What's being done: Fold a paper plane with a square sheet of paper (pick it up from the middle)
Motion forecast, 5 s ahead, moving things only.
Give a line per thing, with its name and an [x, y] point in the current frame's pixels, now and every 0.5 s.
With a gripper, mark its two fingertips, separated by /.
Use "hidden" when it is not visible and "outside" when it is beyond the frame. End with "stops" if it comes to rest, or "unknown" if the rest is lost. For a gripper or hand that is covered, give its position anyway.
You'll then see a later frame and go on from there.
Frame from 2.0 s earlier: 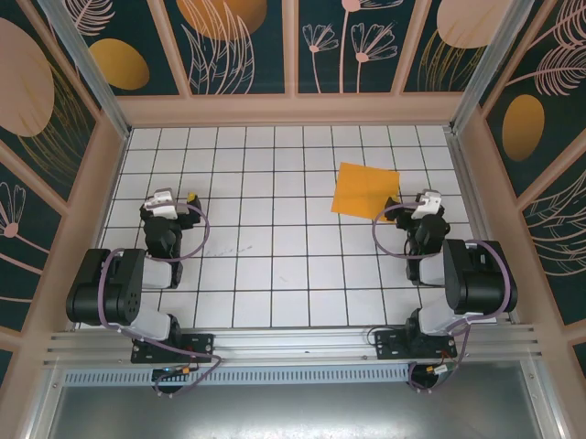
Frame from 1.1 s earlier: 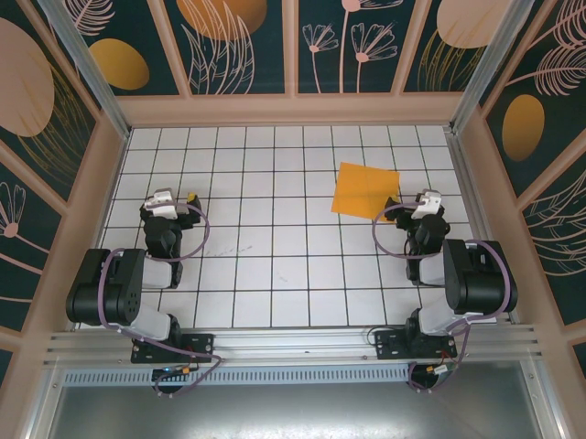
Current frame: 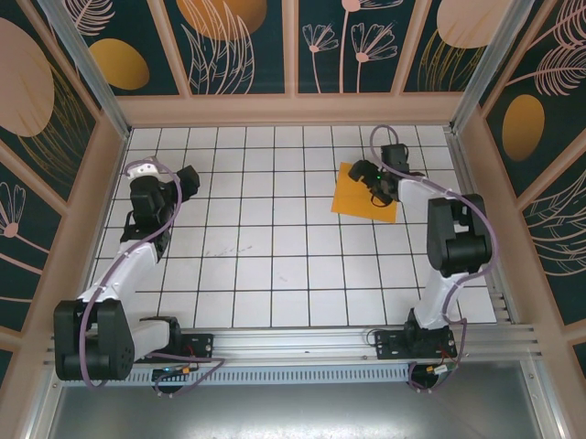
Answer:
orange square paper sheet: [365, 192] [358, 194] [347, 207] [333, 222] [320, 237] [318, 240] [319, 239] [315, 232] [296, 211] [293, 213] [292, 217]
robot's left gripper: [159, 182]/[187, 170] [165, 185]/[193, 173] [175, 188]/[201, 176] [176, 189]/[202, 177] [177, 189]/[203, 178] [178, 190]/[204, 178] [178, 190]/[204, 178] [185, 192]/[209, 180] [226, 205]/[240, 192] [269, 218]/[274, 210] [279, 214]/[281, 211]
robot's right gripper: [355, 174]/[376, 190] [338, 181]/[358, 194] [293, 229]/[318, 232] [297, 232]/[328, 231] [301, 240]/[330, 236] [304, 240]/[331, 237] [308, 239]/[331, 236] [312, 233]/[323, 234] [298, 205]/[303, 210] [298, 208]/[301, 214] [298, 209]/[301, 216]

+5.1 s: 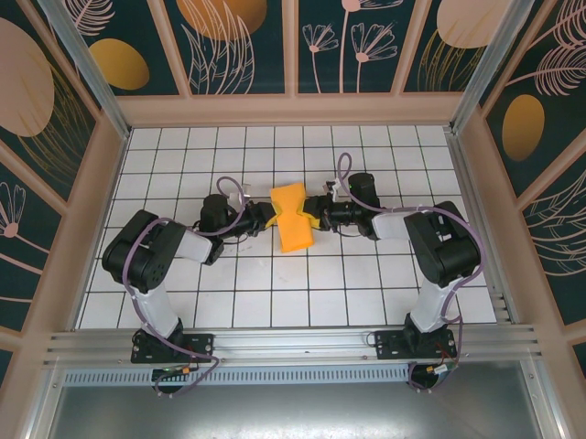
orange square paper sheet: [292, 218] [296, 224] [299, 231] [301, 234] stops
robot's left gripper: [280, 213]/[281, 211] [282, 213]/[282, 212] [288, 220]/[289, 219] [288, 223]/[289, 223] [281, 224]/[288, 219] [264, 215]/[285, 205] [260, 214]/[281, 203] [271, 213]/[287, 204] [283, 221]/[292, 216] [292, 222]/[298, 218] [293, 224]/[298, 222]
robot's right gripper: [298, 211]/[302, 217] [299, 216]/[310, 227] [304, 223]/[319, 231] [306, 230]/[318, 235] [308, 233]/[320, 236] [311, 234]/[320, 236] stops

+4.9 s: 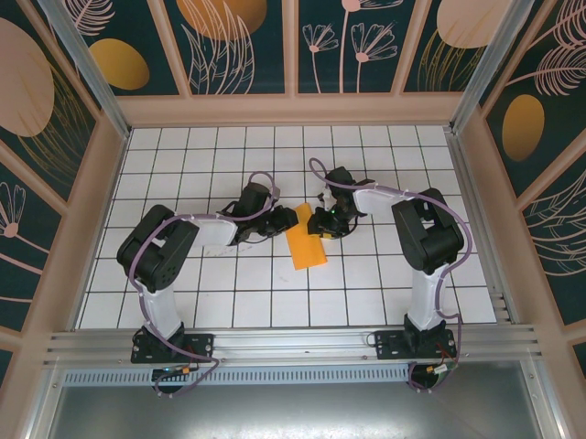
robot's left gripper: [293, 223]/[298, 221] [294, 229]/[297, 227] [292, 231]/[293, 231] stops
robot's right gripper: [312, 237]/[321, 239] [311, 237]/[321, 239] [311, 236]/[321, 238] [318, 210]/[327, 212] [303, 221]/[303, 221] [301, 227]/[301, 227] [309, 228]/[309, 228] [317, 222]/[317, 222] [311, 218]/[311, 218] [306, 209]/[306, 209] [311, 203]/[311, 203]

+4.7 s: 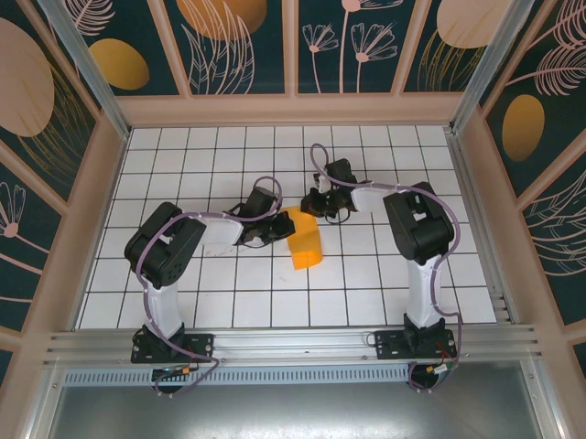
orange square paper sheet: [302, 236] [303, 236] [303, 236] [304, 236] [304, 236] [300, 236] [293, 236] [286, 236] stops
robot's left gripper: [291, 232]/[292, 232] [291, 232]/[292, 231] [292, 231]/[292, 231] [292, 231]/[292, 231] [292, 231]/[292, 231] [291, 231]/[292, 231] [291, 231]/[292, 231] [265, 232]/[266, 232] [287, 212]/[288, 212] [292, 220]/[293, 219] [291, 223]/[292, 223]
robot's right gripper: [301, 210]/[301, 210] [325, 195]/[325, 195] [305, 228]/[305, 228] [312, 239]/[312, 239] [316, 237]/[316, 237] [312, 247]/[312, 247] [325, 262]/[325, 262] [313, 234]/[313, 234] [299, 229]/[299, 229] stops

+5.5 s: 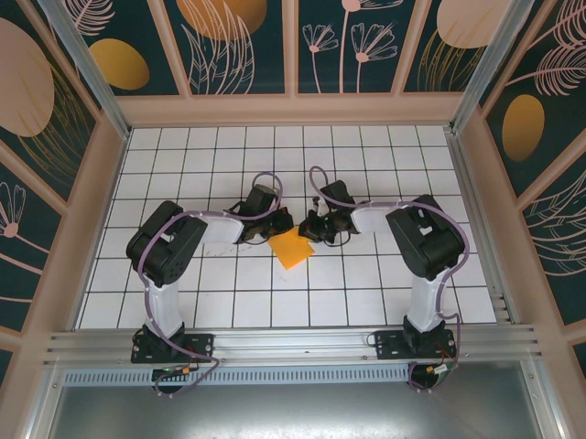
robot's left gripper: [290, 224]/[290, 223] [290, 224]/[291, 223] [295, 221]/[296, 220] [298, 217]/[298, 217] [296, 221]/[296, 221] [294, 222]/[295, 222] [294, 221]/[294, 221] [284, 213]/[285, 213] [284, 209]/[285, 209] [283, 205]/[283, 205] [281, 204]/[283, 203]
robot's right gripper: [299, 236]/[299, 236] [313, 254]/[313, 254] [304, 233]/[304, 233] [303, 236]/[303, 236] [303, 237]/[303, 237] [299, 233]/[299, 233] [301, 236]/[301, 236] stops

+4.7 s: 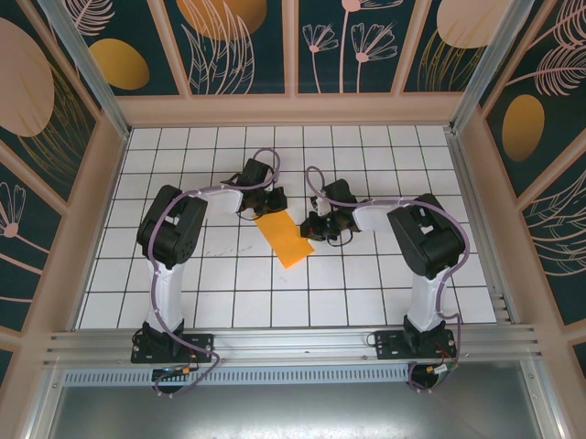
orange square paper sheet: [283, 234] [284, 237] [285, 241] [285, 241] [301, 232] stops
robot's left gripper: [283, 205]/[283, 205] [269, 196]/[273, 195] [239, 181]/[257, 175] [216, 208]/[243, 197] [233, 237]/[255, 225] [259, 251]/[275, 239] [275, 251]/[289, 240] [277, 260]/[292, 251] [281, 259]/[294, 250] stops
robot's right gripper: [301, 236]/[301, 236] [303, 239]/[303, 239] [292, 233]/[297, 234] [277, 222]/[284, 223] [301, 212]/[308, 217] [301, 218]/[312, 224] [303, 216]/[312, 221] [302, 220]/[310, 225] stops

